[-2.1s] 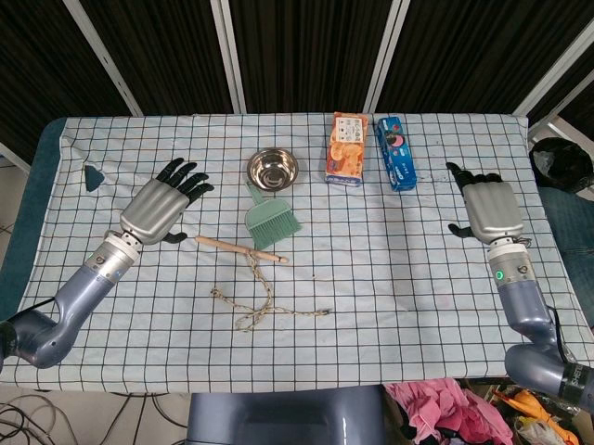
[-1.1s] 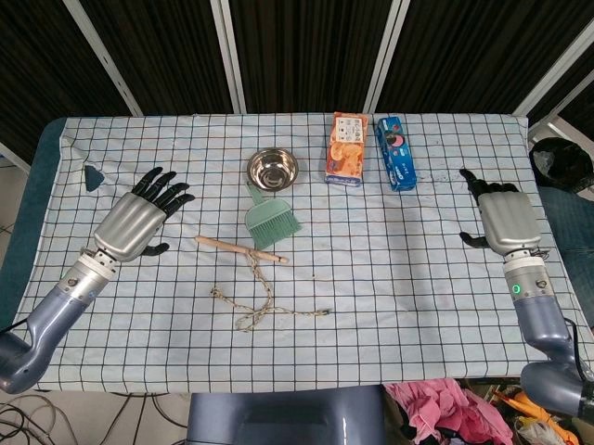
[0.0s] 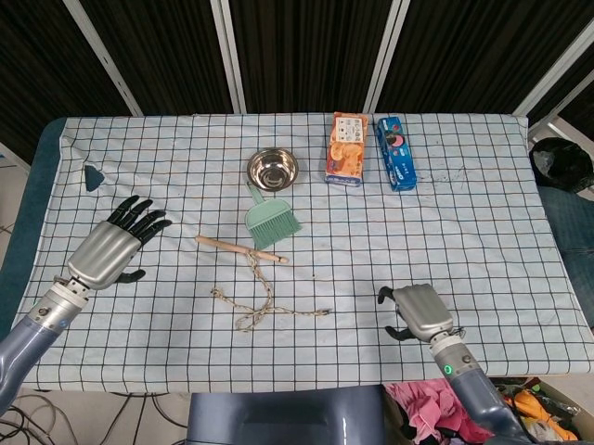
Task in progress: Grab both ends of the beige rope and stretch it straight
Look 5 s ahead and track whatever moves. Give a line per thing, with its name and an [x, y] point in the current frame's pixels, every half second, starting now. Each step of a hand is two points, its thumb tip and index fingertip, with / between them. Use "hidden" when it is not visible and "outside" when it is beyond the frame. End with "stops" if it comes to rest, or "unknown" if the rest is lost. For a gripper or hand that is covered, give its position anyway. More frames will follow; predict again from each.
left robot hand: [145, 272]/[172, 222] [147, 272]/[174, 222] [149, 270]/[176, 222] [148, 269]/[176, 222] [148, 269]/[176, 222] [148, 269]/[176, 222] [148, 269]/[176, 222] [156, 273]/[183, 231] [184, 277]/[208, 248] [204, 286]/[221, 265] [210, 295]/[223, 279]
right robot hand: [386, 327]/[380, 302] [343, 326]/[340, 306] [327, 321]/[324, 301] [322, 320]/[320, 305] [321, 318]/[320, 307] [319, 316]/[319, 311] [319, 315]/[319, 311] [320, 314]/[320, 310] stops

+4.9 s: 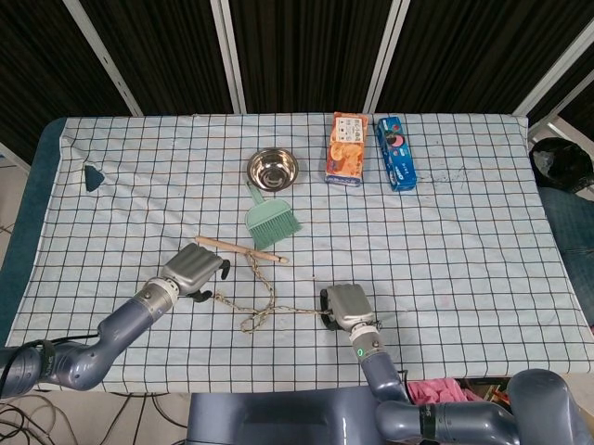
left robot hand: [211, 294]/[223, 278] [208, 303]/[223, 282] [213, 305]/[226, 288] [209, 302]/[220, 288] [212, 306]/[224, 287] [217, 310]/[230, 288] [221, 310]/[232, 292] [225, 310]/[234, 296] [230, 311]/[235, 300] [231, 310]/[234, 302] [230, 306]/[232, 301]
right robot hand: [323, 315]/[324, 311] [326, 313]/[327, 309] [327, 313]/[328, 309] [329, 311]/[330, 306] [329, 308]/[330, 304] [329, 306]/[330, 302] [329, 305]/[330, 300] [330, 303]/[331, 298] [331, 301]/[332, 296] stops

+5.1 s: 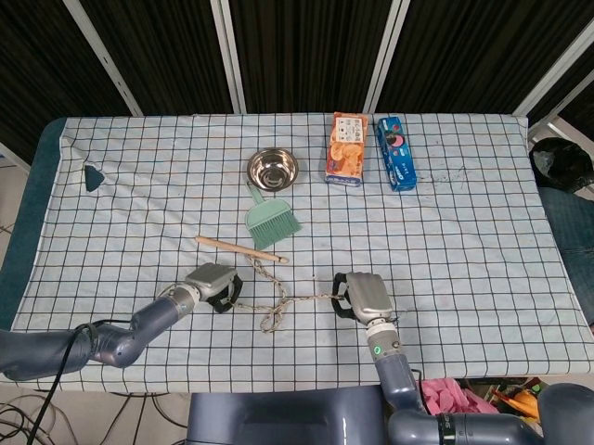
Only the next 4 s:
beige rope: [277, 296] [275, 293] [283, 285] [297, 270] [303, 264] [308, 271] [310, 280] stops
left robot hand: [230, 305]/[232, 301] [226, 299]/[228, 295] [211, 285]/[213, 282] [169, 265]/[171, 261] [127, 261]/[128, 256] [121, 270]/[123, 266] [132, 278]/[135, 269] [125, 271]/[134, 236] [76, 282]/[78, 227]
right robot hand: [334, 299]/[335, 295] [336, 298]/[337, 293] [352, 291]/[353, 286] [407, 278]/[408, 273] [468, 274]/[469, 269] [487, 279]/[489, 275] [477, 290]/[481, 275] [486, 289]/[503, 244] [494, 298]/[513, 234]

